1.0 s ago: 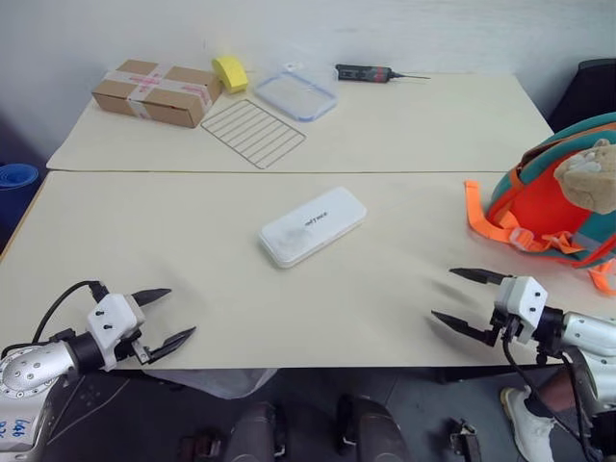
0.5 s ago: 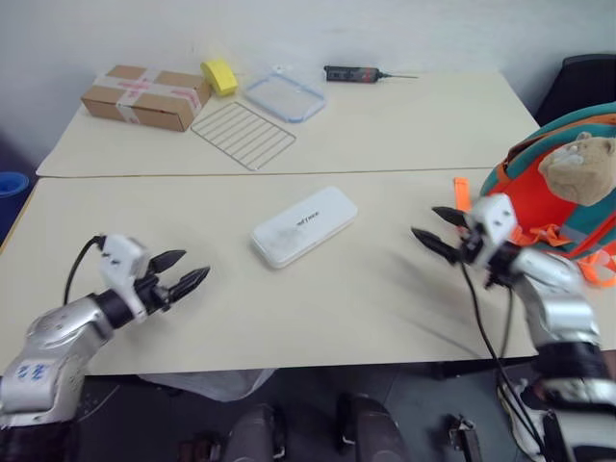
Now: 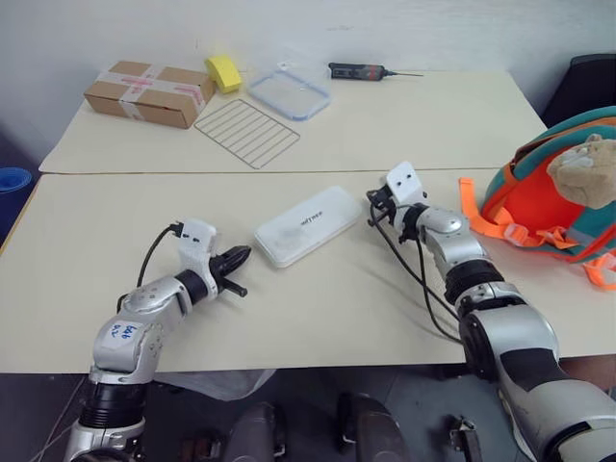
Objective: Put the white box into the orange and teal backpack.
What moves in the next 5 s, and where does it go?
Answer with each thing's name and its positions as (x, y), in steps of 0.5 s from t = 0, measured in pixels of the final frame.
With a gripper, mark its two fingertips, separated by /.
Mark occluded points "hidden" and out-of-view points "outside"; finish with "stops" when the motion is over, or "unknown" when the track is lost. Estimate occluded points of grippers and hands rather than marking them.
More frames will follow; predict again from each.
white box: (309, 227) (307, 230) (305, 234) (302, 238) (303, 266) (310, 306) (311, 304) (304, 296) (309, 295) (304, 295) (308, 301)
beige plush keychain: (588, 174) (588, 174) (588, 174) (588, 174) (588, 174) (588, 174) (588, 174) (588, 174) (588, 174) (588, 174) (574, 159)
left gripper: (249, 246)/(251, 249) (259, 247)/(261, 250) (254, 251)/(256, 253) (248, 254)/(250, 257) (242, 274)/(243, 277) (240, 310)/(240, 315) (253, 297)/(241, 306) (284, 281)/(269, 290) (290, 291)/(283, 295) (279, 301)/(272, 307) (282, 308)/(275, 313)
right gripper: (367, 193)/(369, 197) (344, 218)/(344, 221) (348, 220)/(348, 223) (352, 222)/(352, 225) (363, 264)/(363, 266) (385, 312)/(385, 315) (387, 305)/(387, 308) (368, 294)/(368, 296) (389, 305)/(390, 308) (568, 299)/(570, 304) (570, 218)/(571, 224)

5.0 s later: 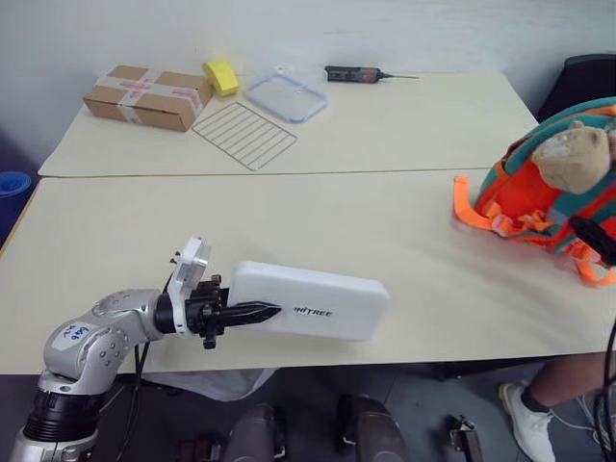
white box: (308, 301) (281, 280) (228, 247) (171, 192) (267, 189) hidden hidden hidden hidden hidden hidden
orange and teal backpack: (560, 184) (551, 171) (448, 188) (390, 226) (406, 224) (417, 231) (429, 235) (428, 232) (436, 229) (433, 231) (428, 239)
beige plush keychain: (574, 159) (511, 113) (369, 131) (328, 223) (336, 206) (346, 229) (360, 243) (356, 239) (372, 231) (365, 237) (321, 258)
left gripper: (282, 308)/(275, 313) (260, 286)/(254, 292) (215, 253)/(210, 260) (149, 207)/(144, 218) (242, 202)/(235, 211) (288, 200)/(282, 217) (356, 204)/(352, 231) (321, 192)/(319, 235) (352, 204)/(350, 248) (351, 222)/(355, 248) (304, 245)/(314, 263)
right gripper: (570, 218)/(571, 224) (486, 187)/(488, 193) (366, 218)/(370, 224) (403, 299)/(409, 304) (402, 301)/(408, 306) (406, 307)/(412, 311) (404, 306)/(410, 310) (405, 296)/(411, 300) (406, 289)/(412, 293) (408, 290)/(413, 295) (416, 298)/(421, 303)

